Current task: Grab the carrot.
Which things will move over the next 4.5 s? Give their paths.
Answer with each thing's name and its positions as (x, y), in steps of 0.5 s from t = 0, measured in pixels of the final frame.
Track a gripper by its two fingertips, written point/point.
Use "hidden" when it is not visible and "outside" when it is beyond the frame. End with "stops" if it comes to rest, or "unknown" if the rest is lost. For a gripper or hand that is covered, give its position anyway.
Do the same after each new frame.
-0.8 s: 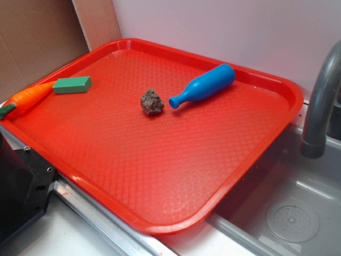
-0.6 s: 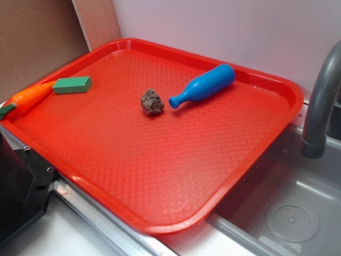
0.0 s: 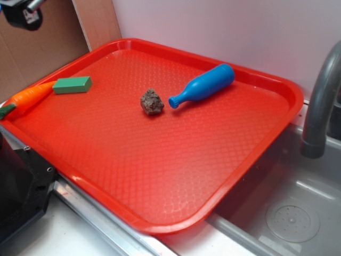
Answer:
orange toy carrot: (26, 99) (26, 99) (26, 99) (27, 99) (45, 97) (52, 95) (50, 92) (56, 88) (64, 63) (61, 27)
green rectangular block: (72, 85) (72, 85) (72, 85) (72, 85) (78, 83) (81, 82) (83, 82) (86, 81) (88, 81) (89, 81)
robot's right gripper: outside/(29, 26) outside/(25, 69) (8, 86)/(33, 94) (19, 94)/(44, 101) (43, 93)/(68, 102) (42, 91)/(72, 99) (36, 98)/(69, 101) (45, 97)/(74, 100) (50, 85)/(70, 90) (47, 22)/(68, 28)

